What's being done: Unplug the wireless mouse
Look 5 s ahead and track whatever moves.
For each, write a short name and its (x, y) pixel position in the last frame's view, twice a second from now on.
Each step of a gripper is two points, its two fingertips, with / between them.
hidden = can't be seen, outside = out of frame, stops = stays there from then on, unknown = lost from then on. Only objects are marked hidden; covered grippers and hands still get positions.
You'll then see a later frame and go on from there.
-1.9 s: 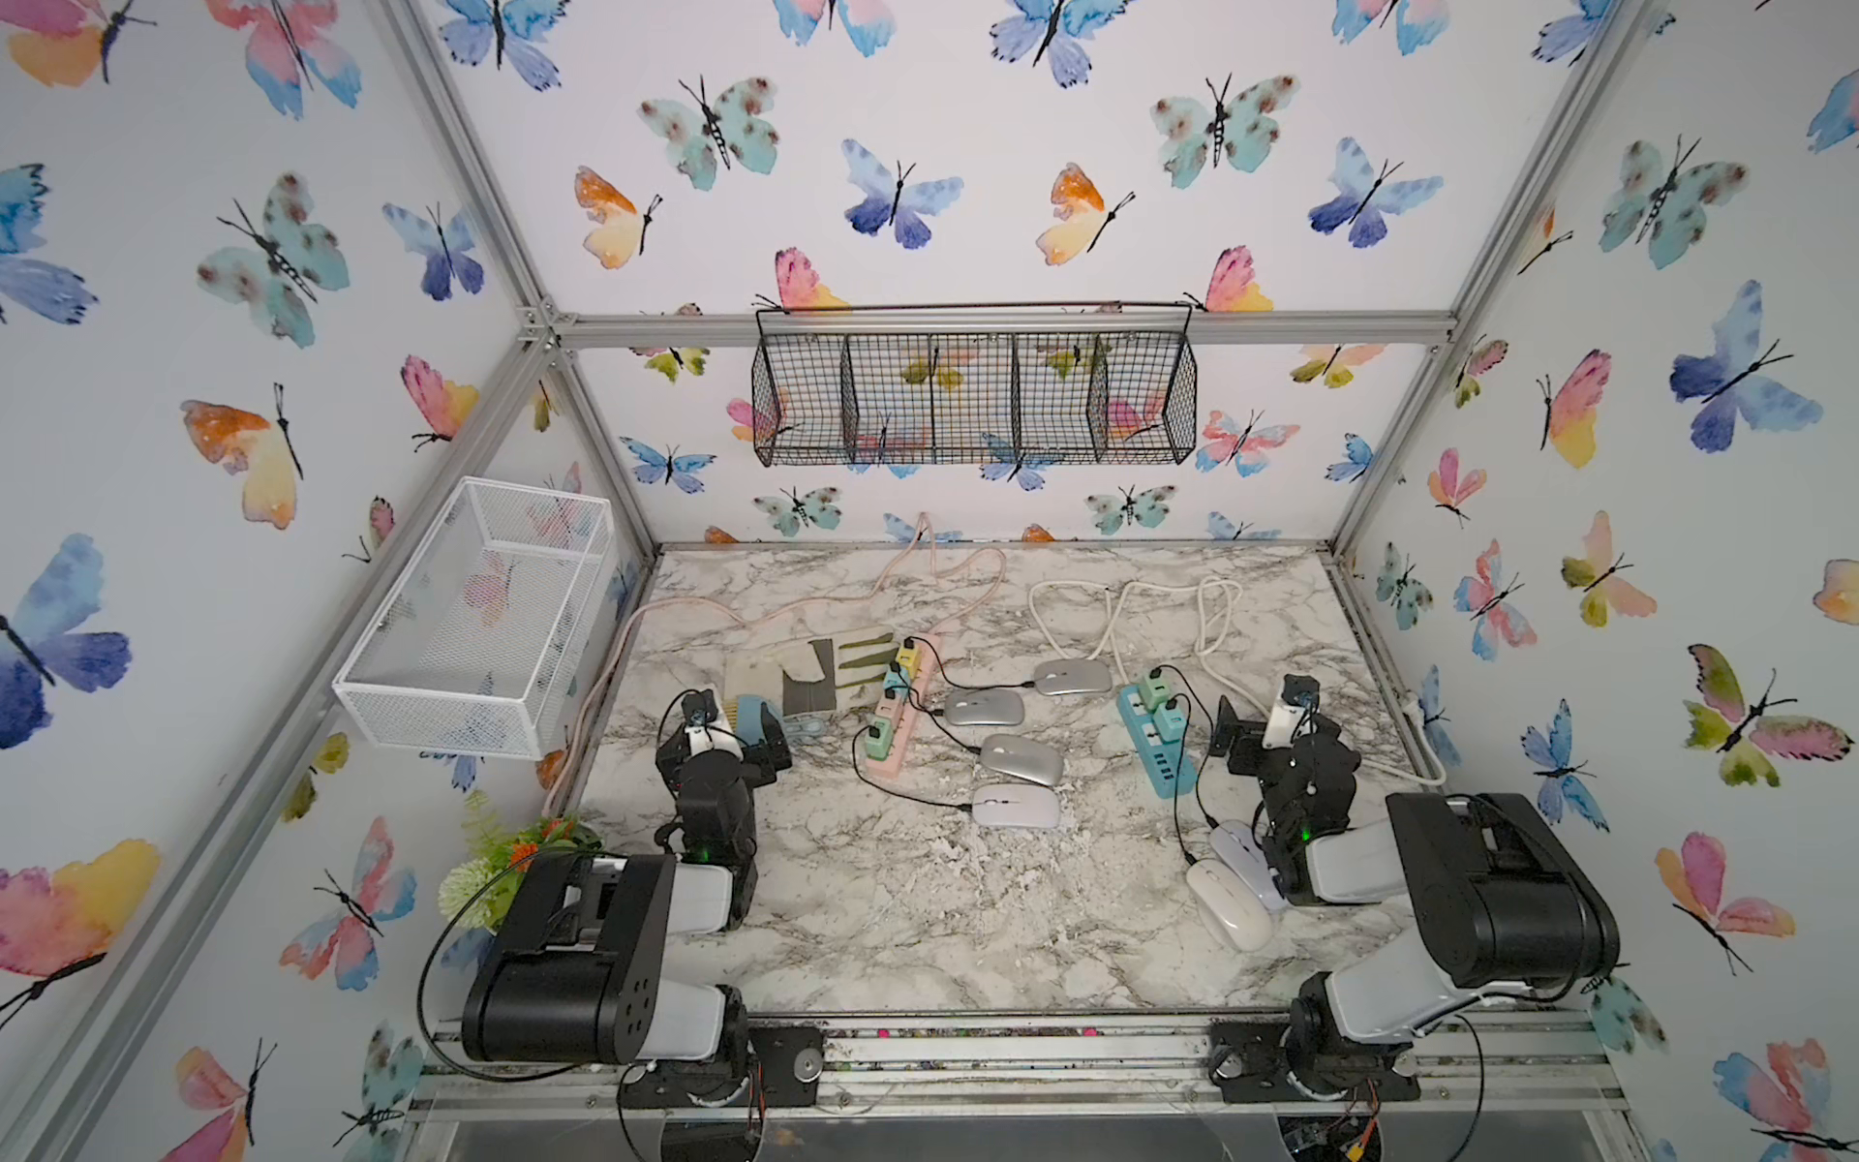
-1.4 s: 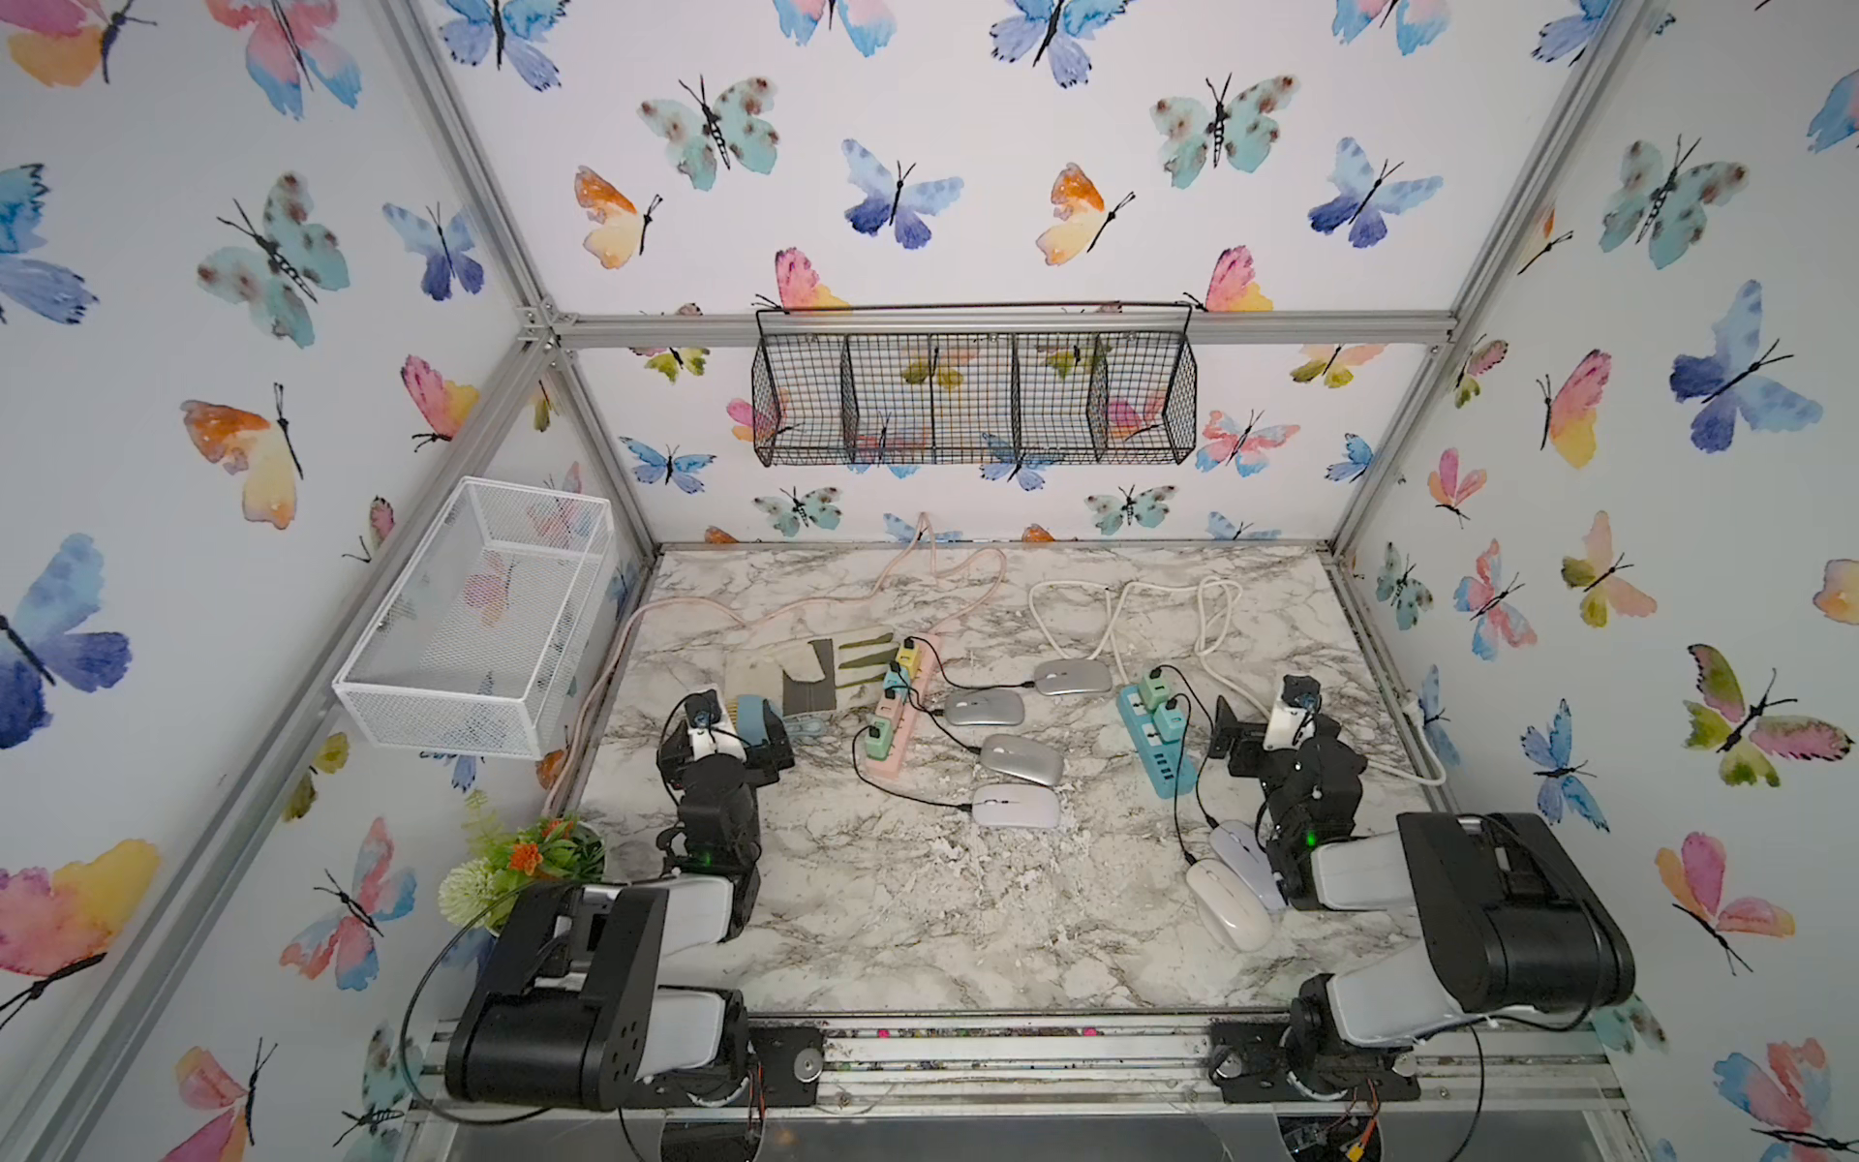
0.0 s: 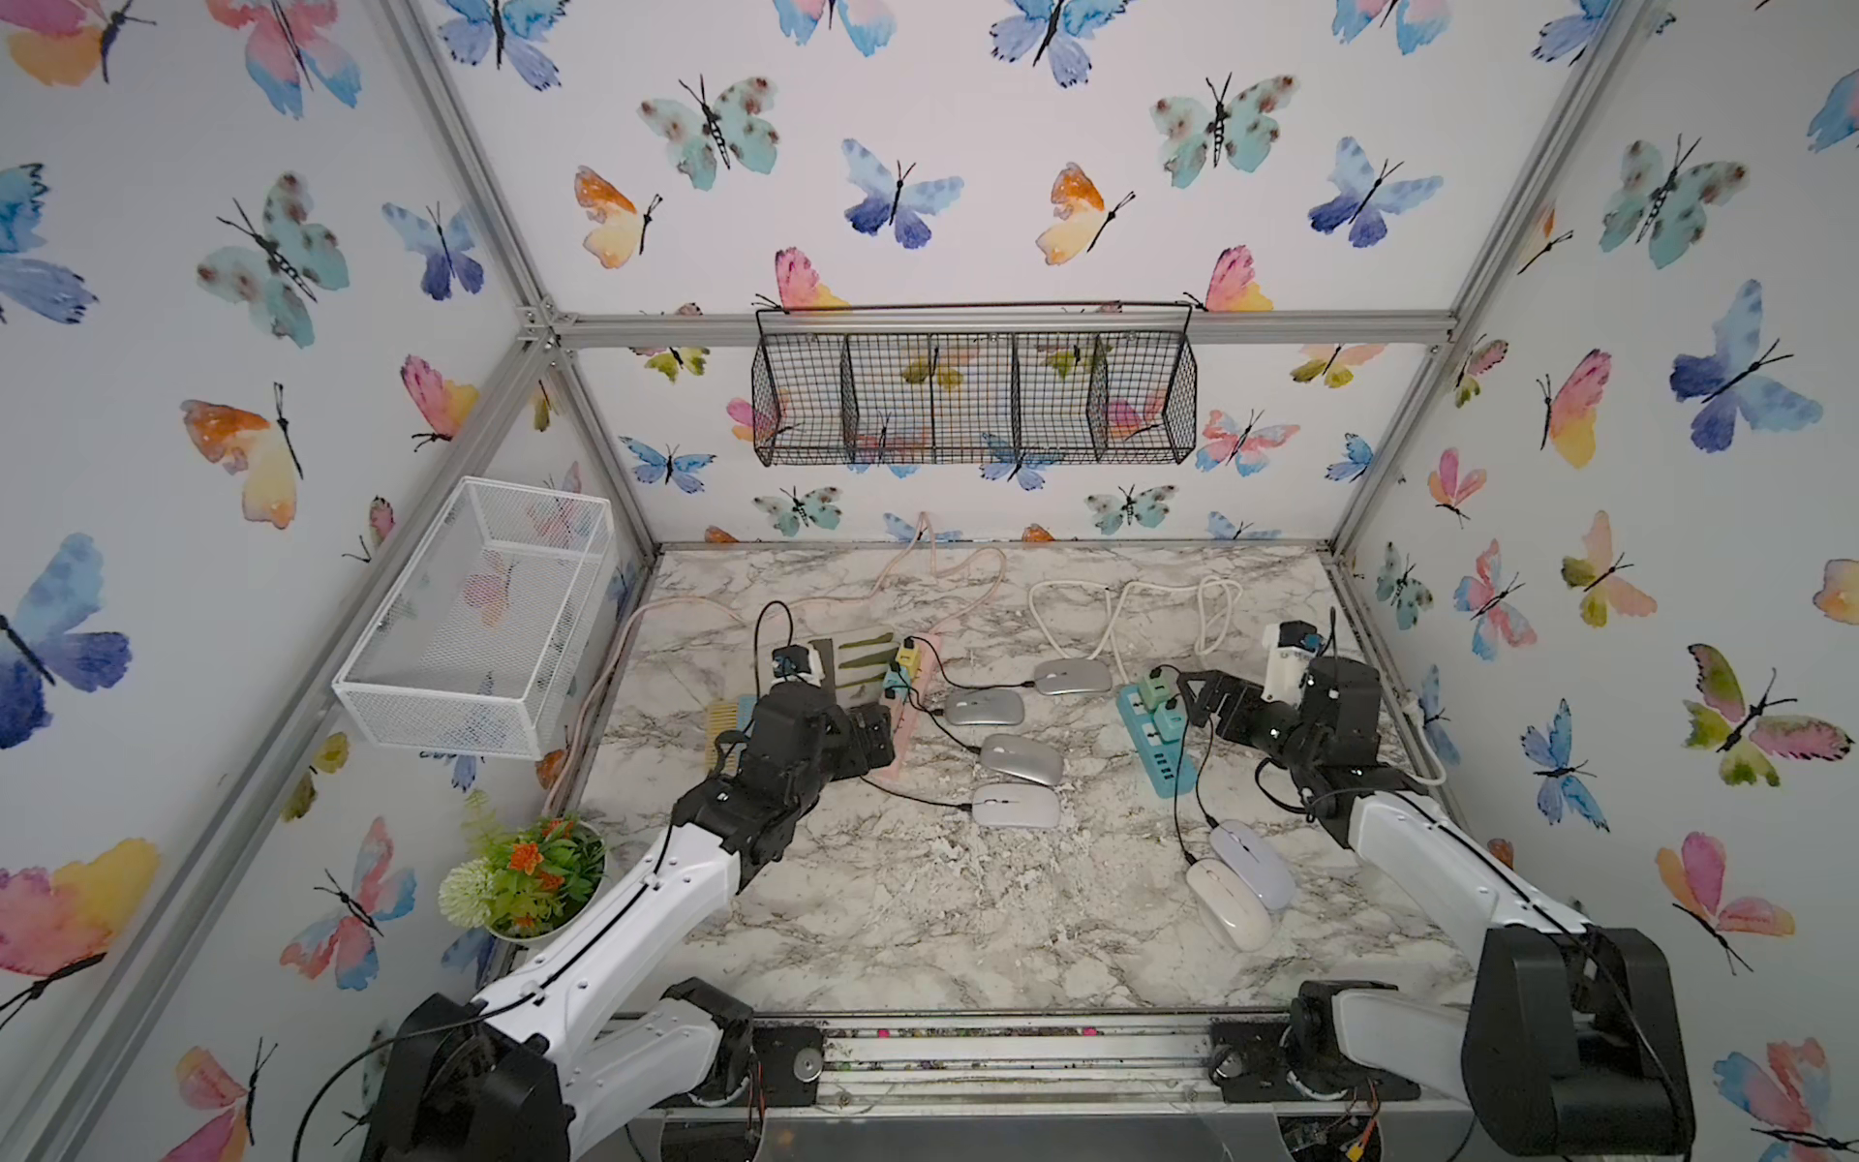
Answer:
robot's left gripper: (807, 729)/(880, 712) (833, 744)/(905, 728) (820, 755)/(891, 734) (865, 766)/(936, 751) (837, 757)/(895, 721) (822, 760)/(877, 721) (808, 781)/(863, 740) (802, 784)/(856, 742) stops
robot's right gripper: (1179, 678)/(1233, 696) (1109, 713)/(1166, 712) (1145, 694)/(1222, 690) (1048, 730)/(1090, 695) (994, 805)/(1023, 772) (987, 806)/(1014, 771) (995, 817)/(1022, 782) (990, 849)/(1017, 807) (994, 863)/(1018, 817) stops

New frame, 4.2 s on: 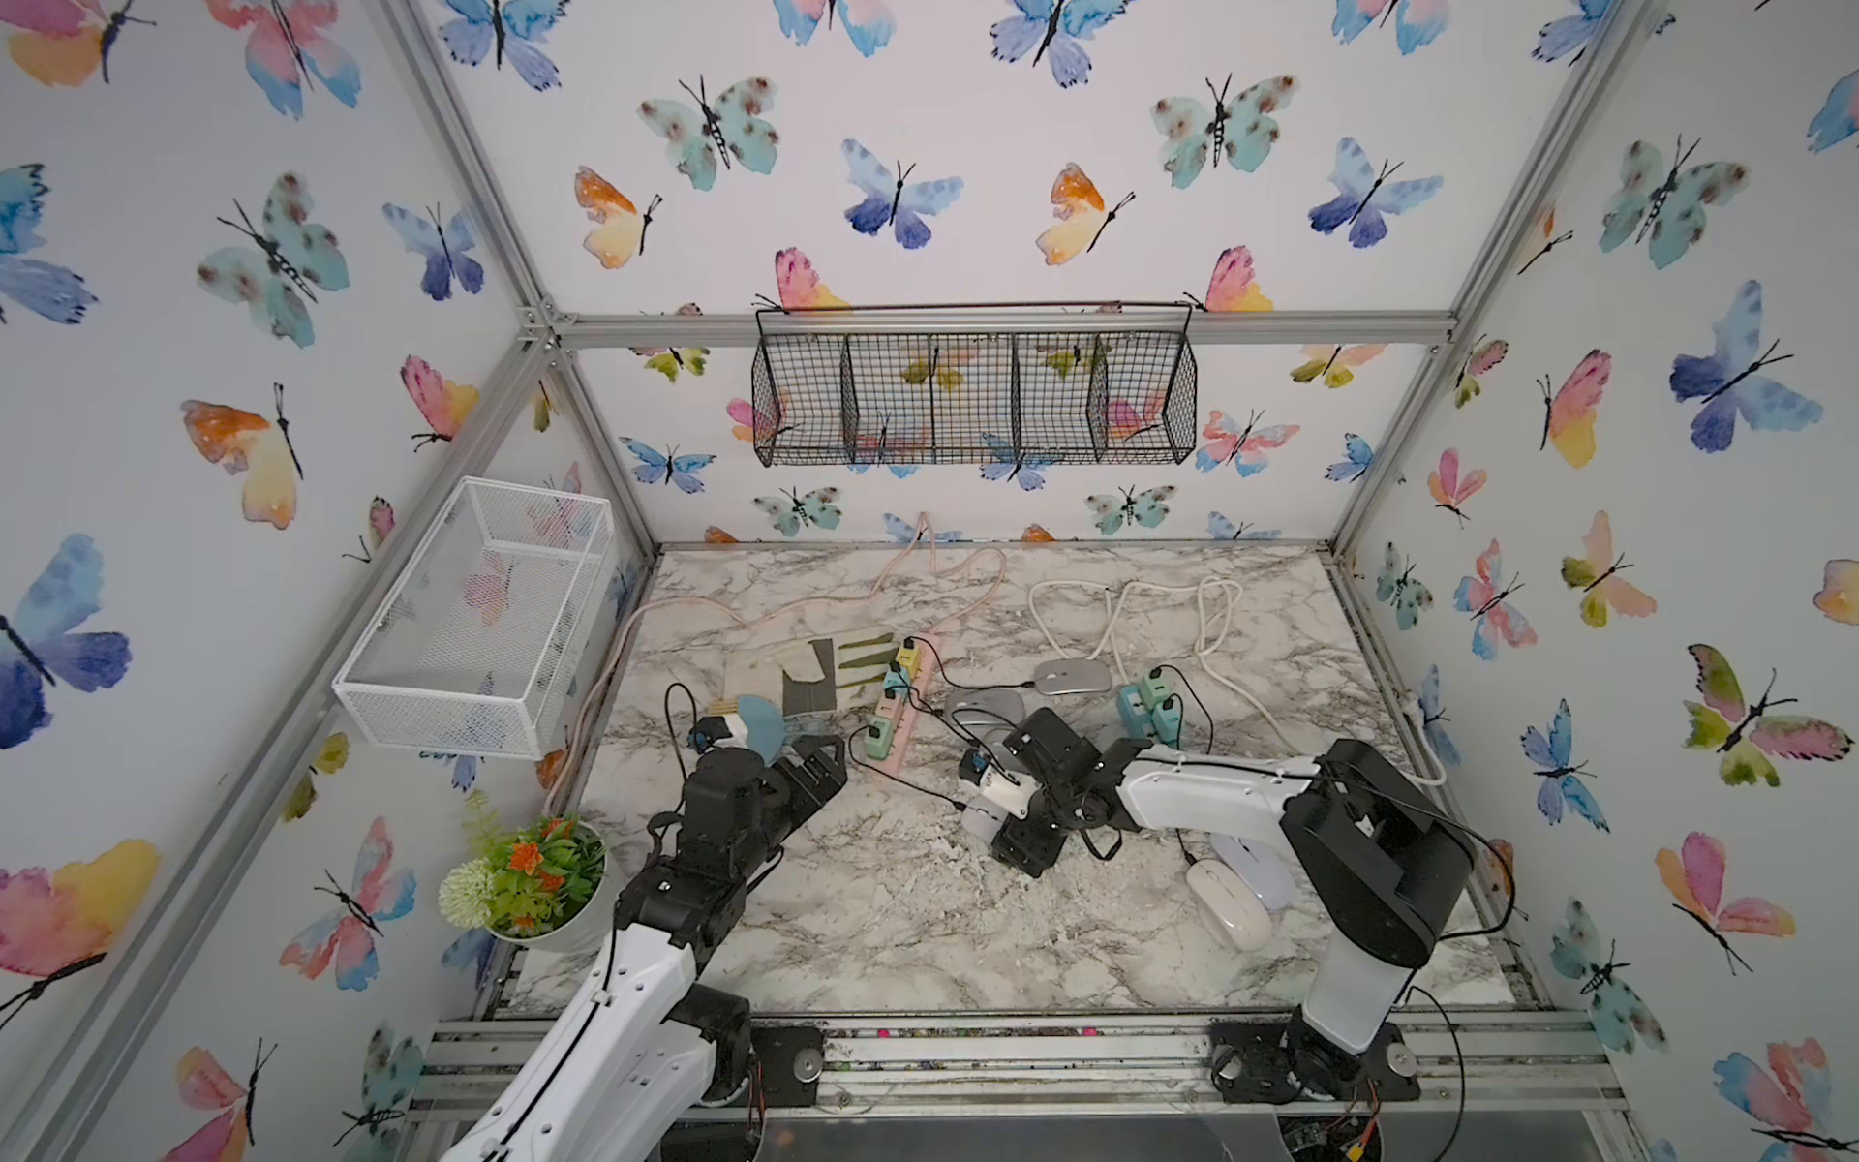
white wireless mouse: (996, 831) (993, 827) (982, 831) (960, 849) (950, 864) (950, 866) (950, 866) (960, 875) (963, 884) (911, 869) (869, 880)
short black USB cable: (889, 773) (887, 769) (880, 767) (865, 770) (857, 776) (857, 776) (857, 776) (853, 769) (841, 748) (830, 729) (818, 725)
robot's left gripper: (789, 787)/(839, 742) (782, 786)/(831, 740) (817, 787)/(864, 747) (853, 821)/(885, 789) (886, 820)/(907, 801) (893, 809)/(902, 801) (895, 809)/(903, 801) (899, 802)/(901, 800) (881, 767)/(883, 765) (831, 732)/(832, 730) (817, 743)/(818, 740)
robot's right gripper: (995, 860)/(1020, 815) (999, 854)/(1019, 817) (973, 853)/(996, 822) (950, 885)/(971, 853) (941, 902)/(960, 868) (941, 903)/(960, 869) (941, 905)/(960, 871) (942, 905)/(961, 872) (971, 925)/(995, 895) (887, 896)/(925, 878) (827, 918)/(870, 905)

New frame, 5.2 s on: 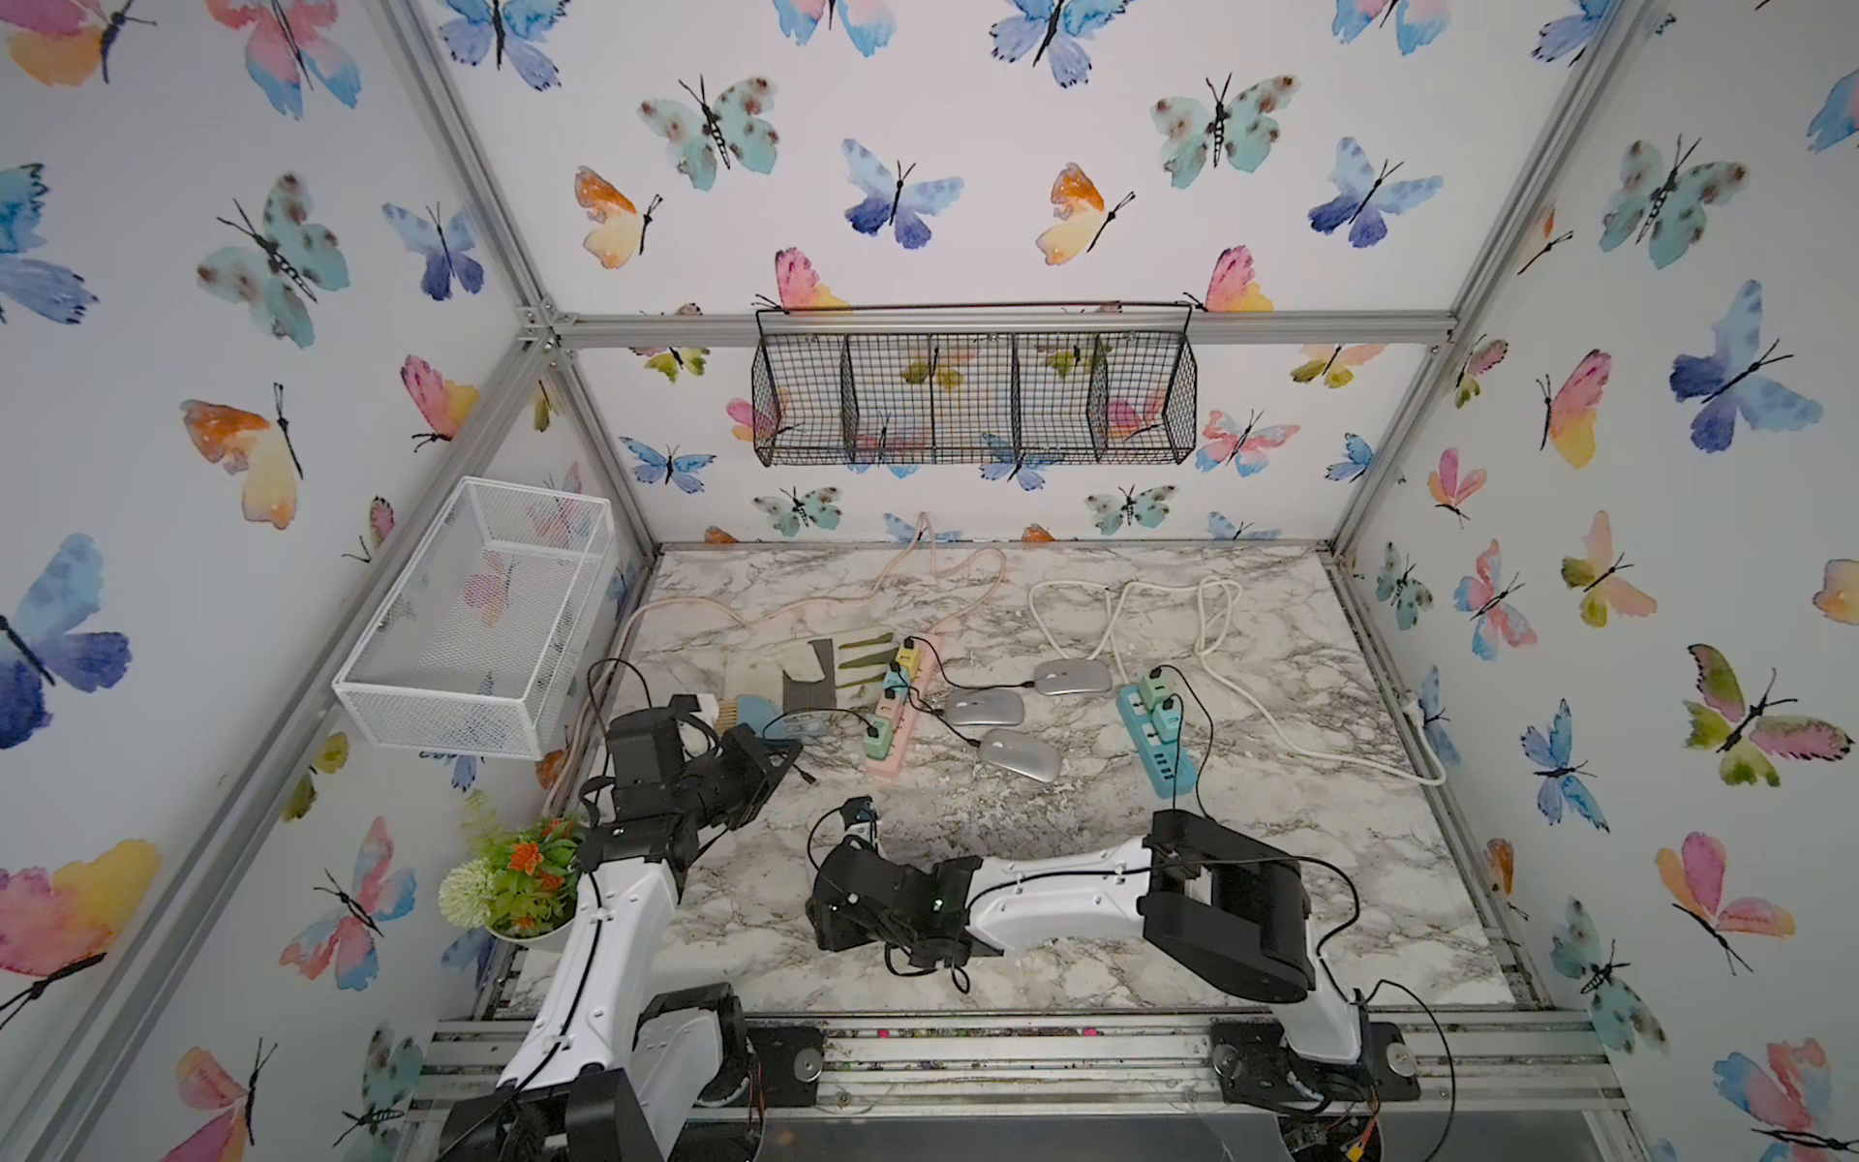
short black USB cable: (813, 726) (813, 726) (808, 732) (813, 758) (837, 784) (842, 799) (842, 796) (840, 782) (840, 779) (843, 786) (848, 794)
robot's left gripper: (799, 748)/(801, 745) (799, 754)/(801, 752) (801, 763)/(803, 761) (823, 792)/(825, 790) (816, 839)/(867, 817) (862, 751)/(889, 747) (861, 748)/(903, 747) (865, 732)/(901, 734) (868, 736)/(892, 738) (883, 746)/(902, 746) (905, 761)/(922, 759)
robot's right gripper: (808, 915)/(852, 904) (798, 908)/(842, 899) (791, 910)/(843, 900) (900, 839)/(950, 819) (979, 779)/(1023, 764) (1003, 768)/(1033, 754) (997, 772)/(1024, 752) (997, 774)/(1023, 753) (996, 778)/(1021, 757) (978, 789)/(1003, 780) (936, 763)/(958, 768)

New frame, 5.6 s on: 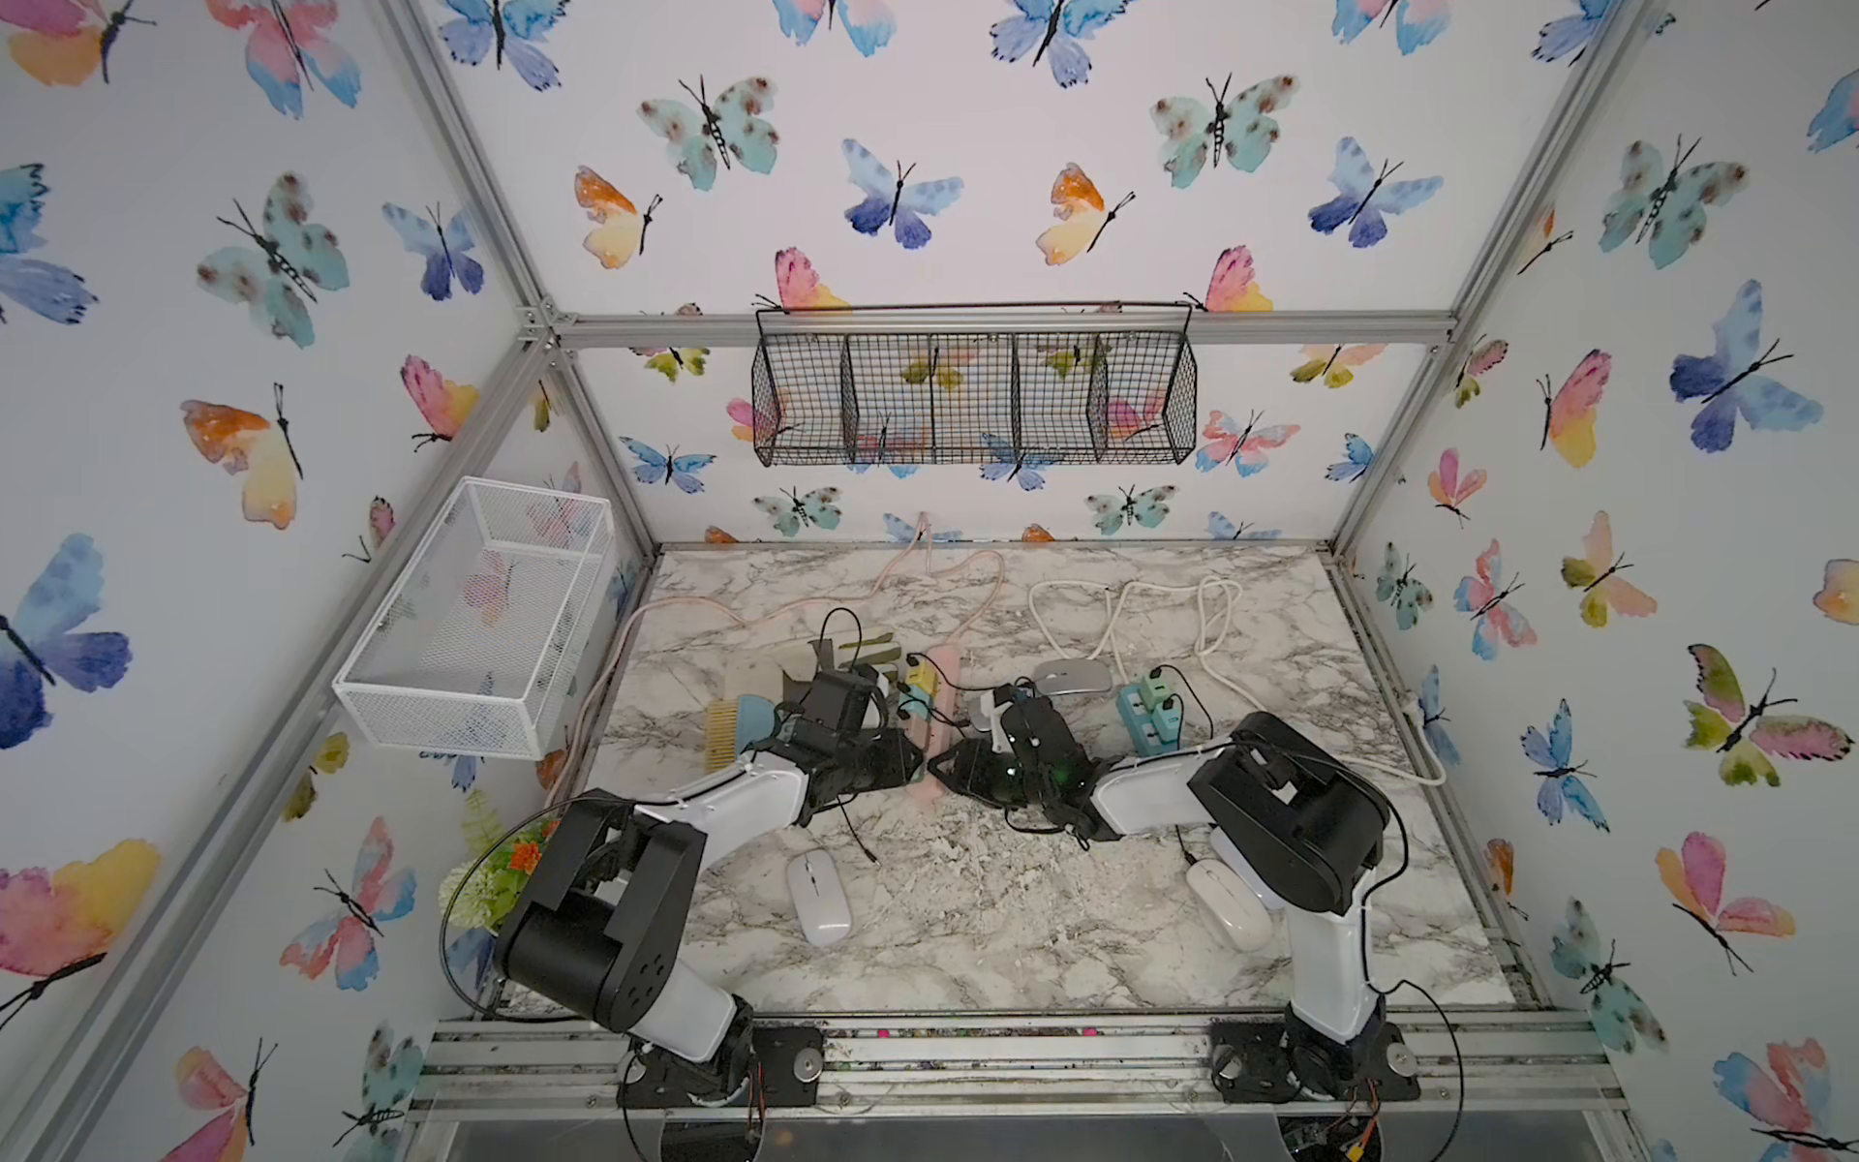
green USB charger: hidden hidden hidden hidden hidden (866, 715) (869, 720) (891, 722) (936, 729) (961, 738) (961, 738)
short black USB cable: (854, 805) (854, 805) (852, 806) (848, 810) (834, 779) (819, 748) (815, 737) (834, 738) (880, 741) (903, 744) (903, 744)
robot's left gripper: (904, 762)/(921, 759) (903, 762)/(919, 759) (898, 763)/(916, 760) (887, 768)/(904, 765) (882, 756)/(899, 753) (868, 731)/(886, 728) (856, 716)/(873, 713) (875, 722)/(891, 720) (941, 716)/(956, 717) (959, 726)/(973, 728) (963, 726)/(976, 728)
robot's right gripper: (925, 770)/(945, 779) (920, 768)/(936, 777) (923, 767)/(934, 776) (917, 773)/(929, 781) (923, 771)/(935, 779) (909, 761)/(921, 769) (914, 755)/(935, 768) (948, 761)/(971, 763) (1016, 711)/(1068, 674) (976, 775)/(1006, 698) (953, 764)/(973, 709)

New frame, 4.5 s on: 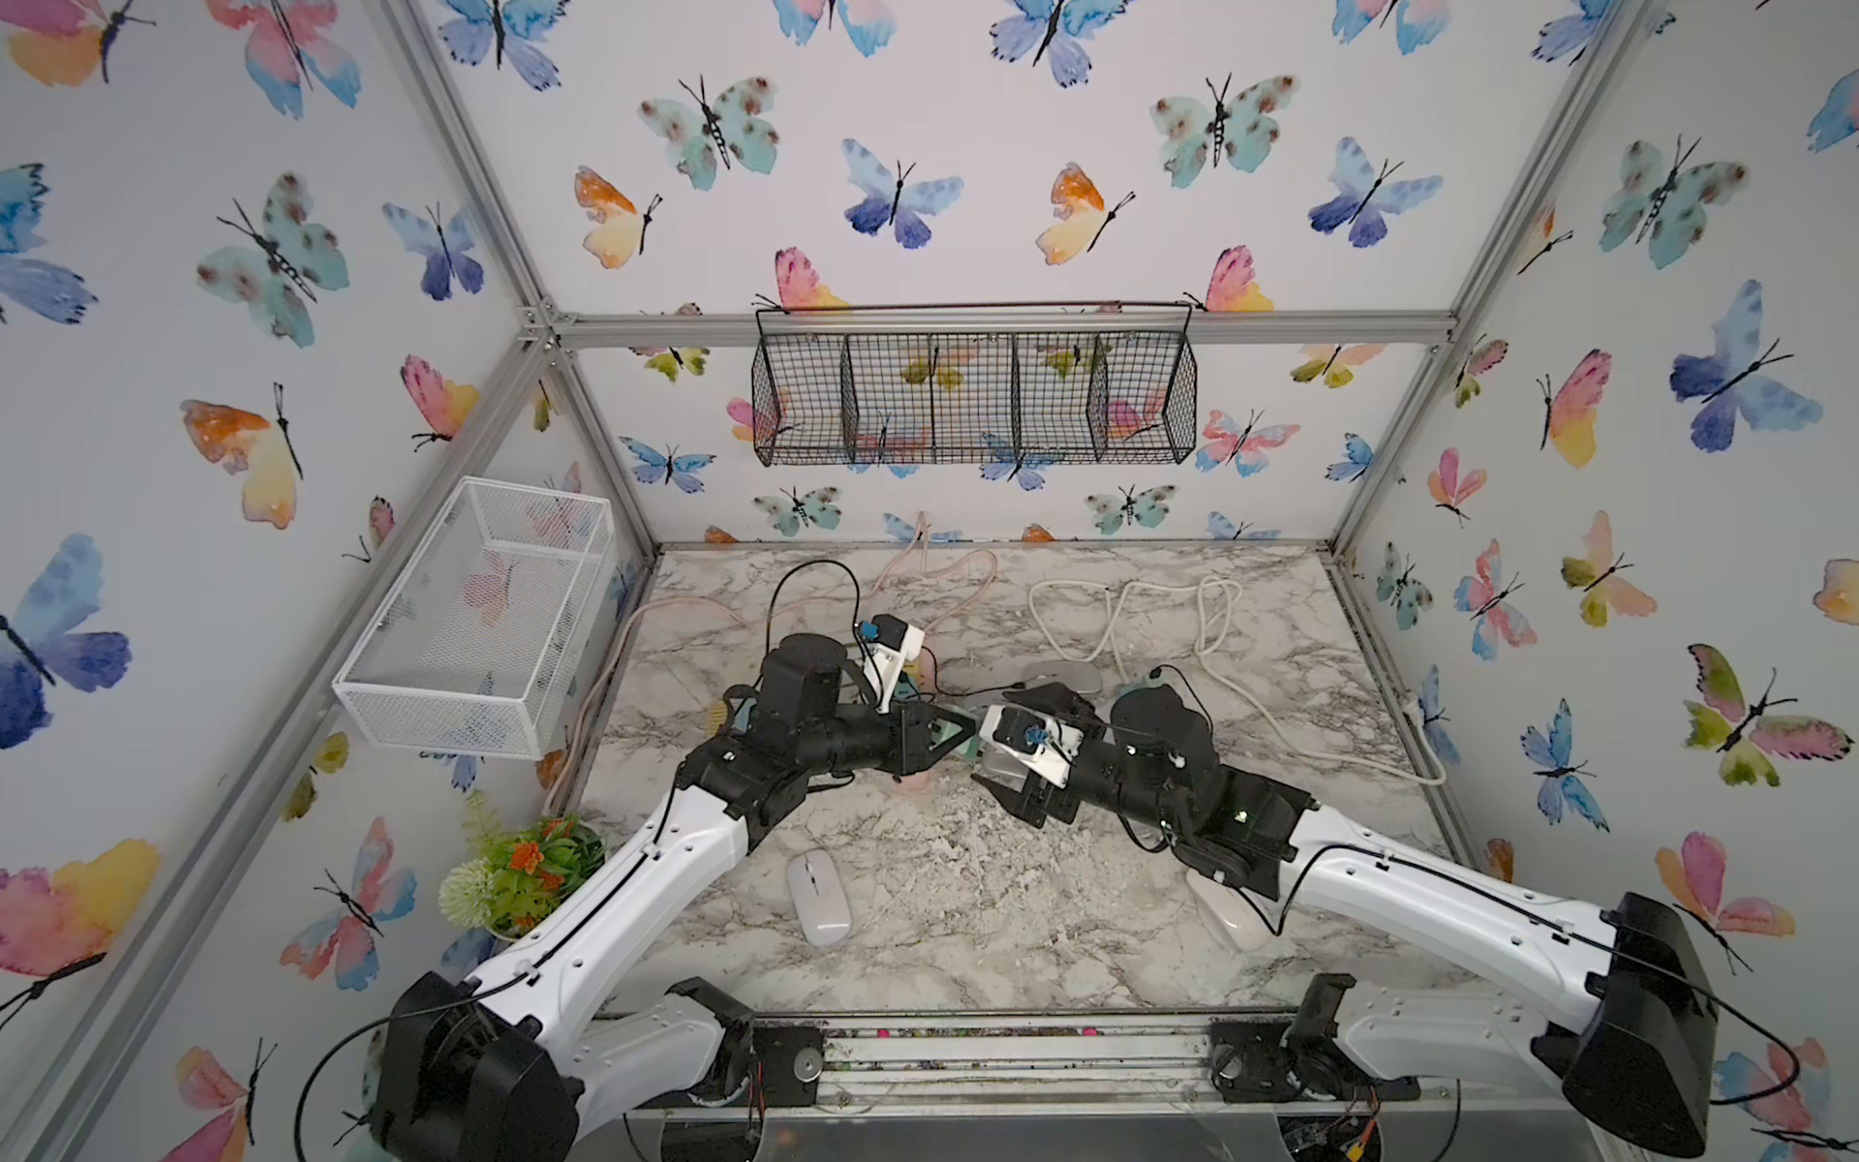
green USB charger: (961, 738) (961, 738) hidden hidden hidden (972, 740) (980, 753) (965, 773) (883, 812) (825, 814) (813, 810)
short black USB cable: (903, 744) (903, 744) (903, 744) (901, 742) (899, 740) (896, 733) (886, 710) (845, 693) (723, 706) (676, 724) (676, 724)
robot's left gripper: (959, 726)/(973, 728) (963, 726)/(976, 728) (964, 725)/(977, 727) (933, 711)/(966, 715) (935, 714)/(959, 715) (943, 706)/(946, 706) (922, 692)/(925, 692) (859, 672)/(862, 671) (718, 672)/(721, 670) (688, 677)/(691, 675) (688, 679)/(691, 677)
robot's right gripper: (975, 775)/(1006, 698) (953, 764)/(973, 709) (945, 749)/(960, 710) (956, 749)/(973, 713) (956, 743)/(975, 708) (957, 750)/(976, 714) (964, 753)/(984, 720) (963, 784)/(983, 754) (858, 840)/(878, 813) (811, 833)/(831, 808) (791, 831)/(815, 801)

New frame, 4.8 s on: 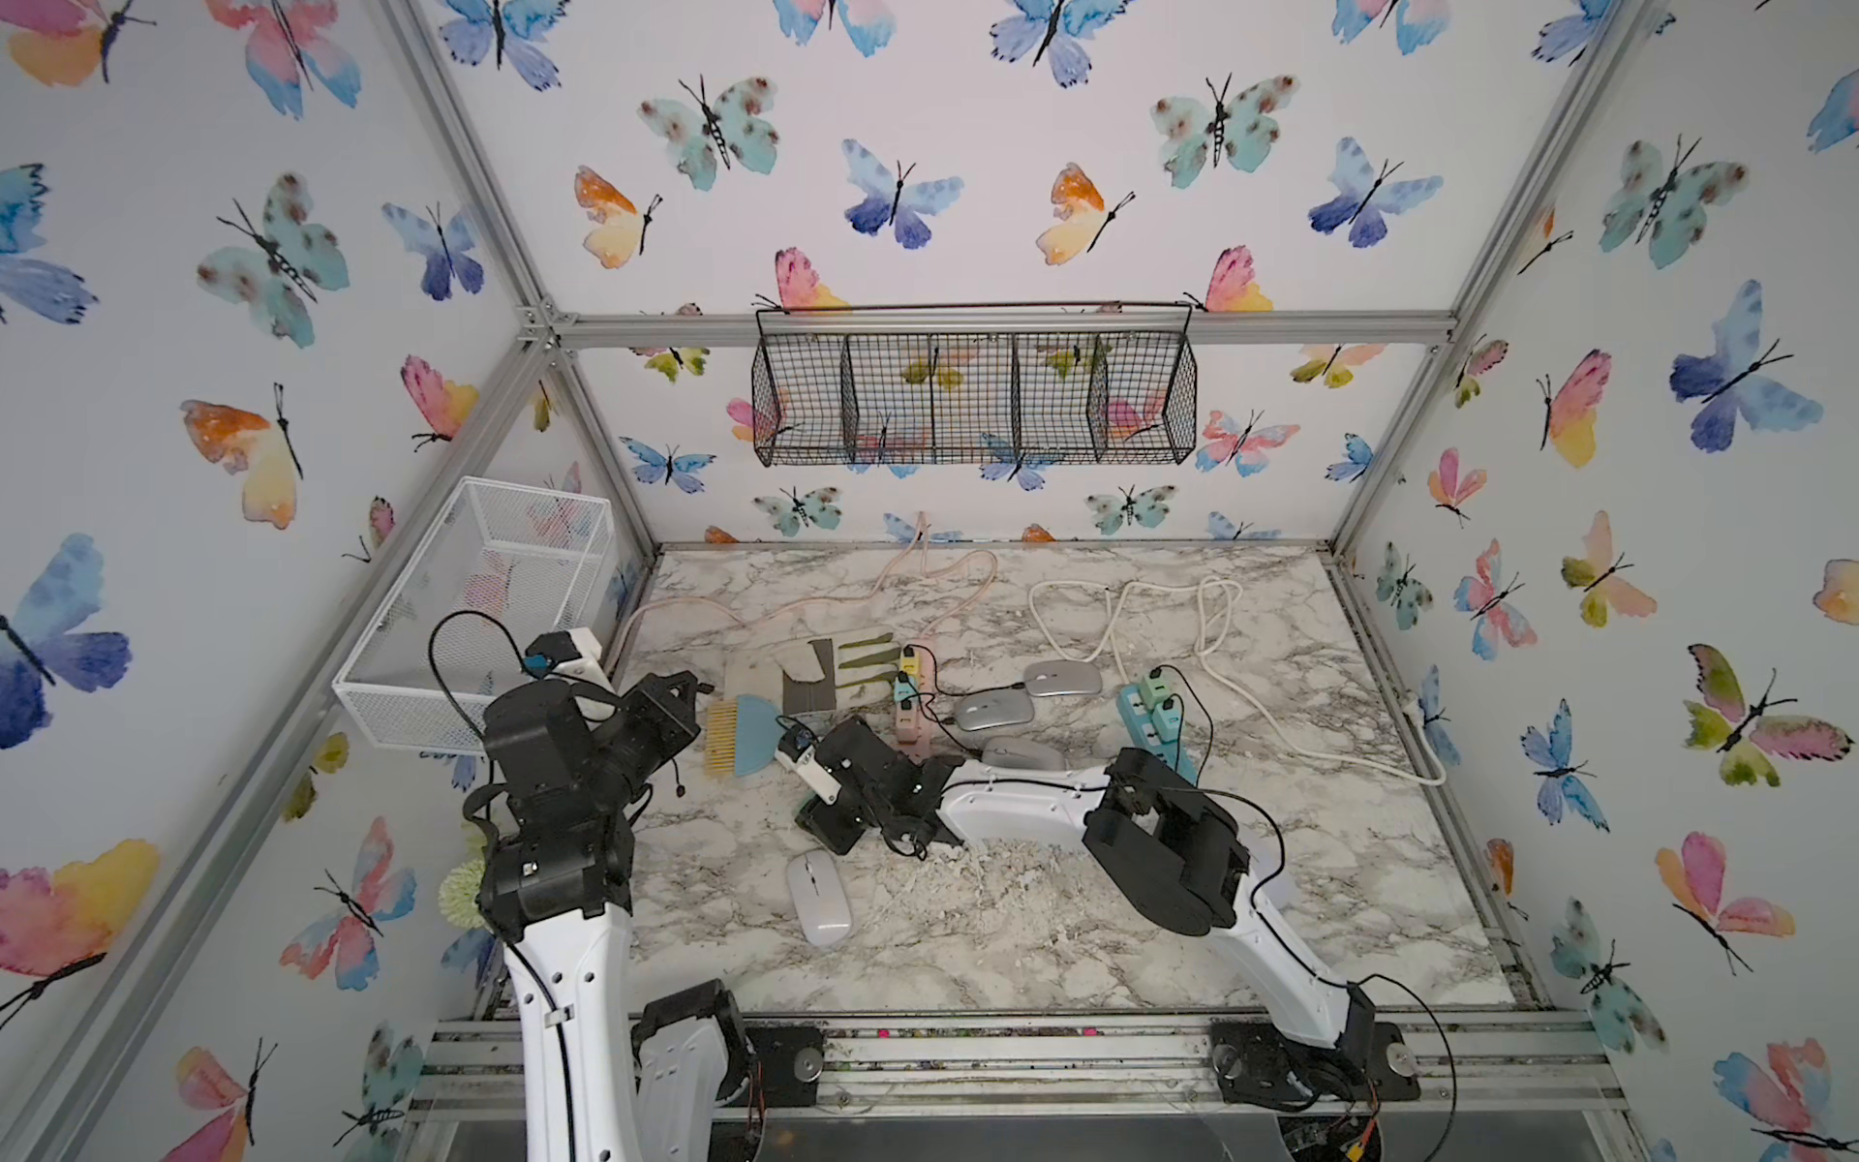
short black USB cable: (674, 726) (680, 720) (834, 680) (966, 708) (1038, 723) (1041, 723) (1034, 703) (984, 704) (934, 758) (905, 797) (880, 816)
robot's left gripper: (688, 679)/(691, 677) (697, 676)/(700, 674) (848, 653)/(850, 653) (1035, 681)/(1037, 683) (1075, 714)/(1076, 717) (1078, 717)/(1079, 720) (1054, 713)/(1070, 746) (850, 665)/(908, 682) (749, 675)/(825, 658) (719, 702)/(795, 674) (723, 708)/(798, 679)
robot's right gripper: (794, 828)/(815, 803) (815, 847)/(844, 812) (937, 748)/(967, 716) (1064, 715)/(1088, 665) (1042, 735)/(1040, 686) (1021, 717)/(1015, 690) (1015, 692)/(1015, 690) (1027, 655)/(1029, 654) (943, 765)/(946, 765) (918, 797)/(921, 798) (895, 827)/(902, 830)

